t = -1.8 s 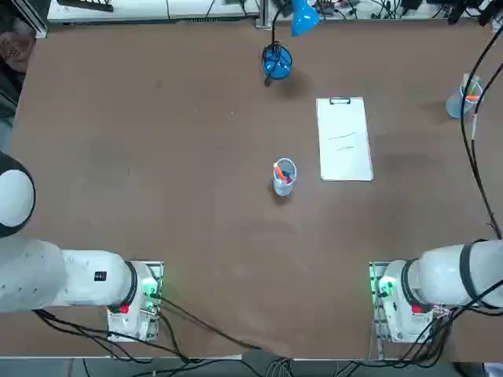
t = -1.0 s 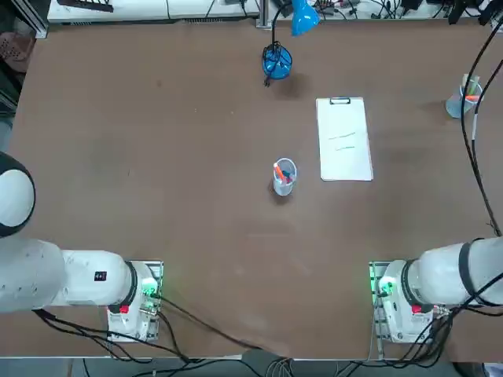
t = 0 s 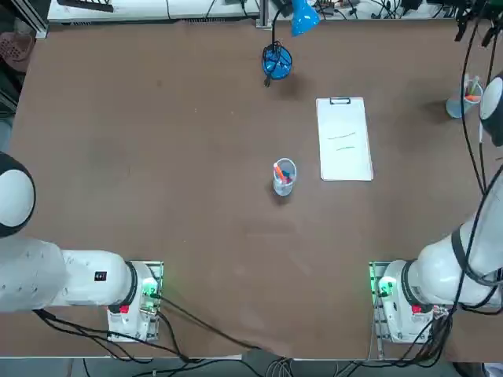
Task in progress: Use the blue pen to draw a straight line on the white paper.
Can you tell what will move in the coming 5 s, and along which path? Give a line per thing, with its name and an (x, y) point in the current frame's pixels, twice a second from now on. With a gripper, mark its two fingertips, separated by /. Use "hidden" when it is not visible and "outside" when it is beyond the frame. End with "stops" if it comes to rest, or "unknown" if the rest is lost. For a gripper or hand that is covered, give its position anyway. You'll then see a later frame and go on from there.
right gripper: (457, 41)/(484, 46) (456, 64)/(482, 69) (454, 72)/(479, 76) (455, 78)/(478, 81) (456, 82)/(478, 83) (456, 84)/(479, 84) (457, 85)/(479, 85) stops

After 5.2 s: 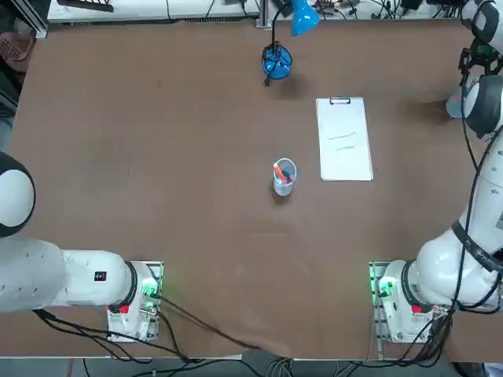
blue pen: (462, 93) (463, 93) (464, 93) (468, 88) (482, 73) (484, 55) (452, 49) (423, 59) (401, 68) (384, 76) (372, 86)
right gripper: (461, 86)/(478, 86) (462, 86)/(475, 86) (464, 86)/(473, 86) (468, 82)/(475, 83) (484, 60)/(494, 62) (489, 36)/(499, 39) (454, 33)/(465, 34) (423, 45)/(433, 45) (400, 57)/(409, 56) (383, 66)/(392, 65) (370, 77)/(379, 75)

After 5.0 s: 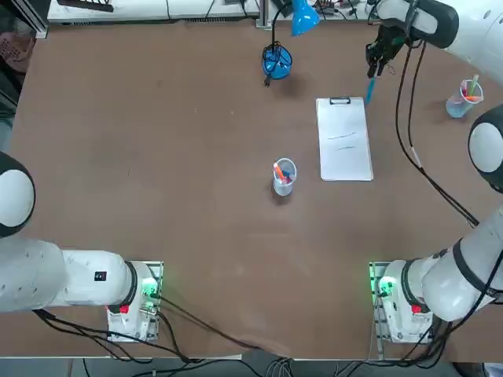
blue pen: (372, 86) (367, 90) (363, 91) (361, 92) (355, 99) (354, 102) (354, 103) (349, 105) (343, 108) (337, 112) (333, 114)
right gripper: (370, 77)/(379, 75) (365, 81)/(373, 79) (361, 84)/(369, 81) (358, 85)/(365, 83) (353, 90)/(360, 89) (351, 95)/(359, 92) (351, 97)/(358, 93) (346, 98)/(353, 95) (339, 101)/(347, 98) (333, 104)/(341, 102) (330, 107)/(337, 105)

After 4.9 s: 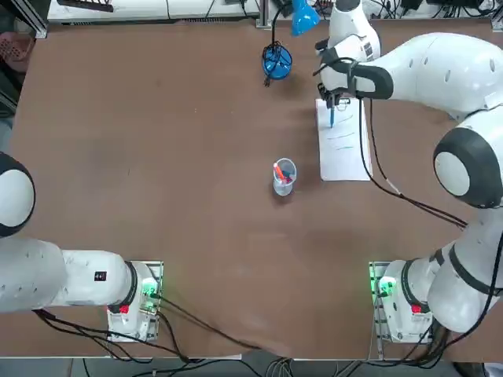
blue pen: (332, 115) (335, 114) (354, 91) (391, 77) (432, 66) (466, 63) (482, 78) (488, 83) (484, 83) (482, 86) (479, 86)
right gripper: (329, 108)/(336, 105) (331, 107)/(339, 104) (350, 84)/(359, 81) (388, 69)/(397, 67) (432, 57)/(441, 56) (469, 52)/(477, 52) (487, 66)/(494, 68) (494, 72)/(500, 74) (489, 72)/(495, 75) (488, 75)/(494, 78) (485, 76)/(491, 79)

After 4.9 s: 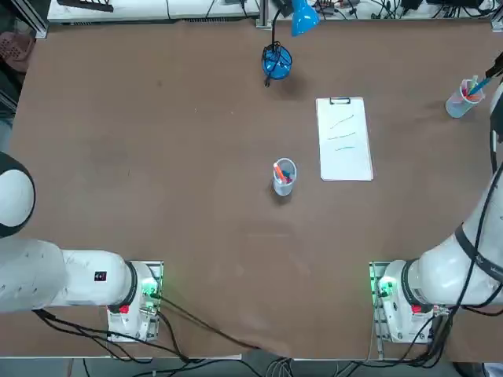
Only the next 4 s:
blue pen: (480, 86) (476, 89) (474, 96) stops
right gripper: (487, 75)/(492, 78) (480, 79)/(487, 82) (480, 68)/(495, 68) (480, 48)/(500, 48) outside outside outside outside outside

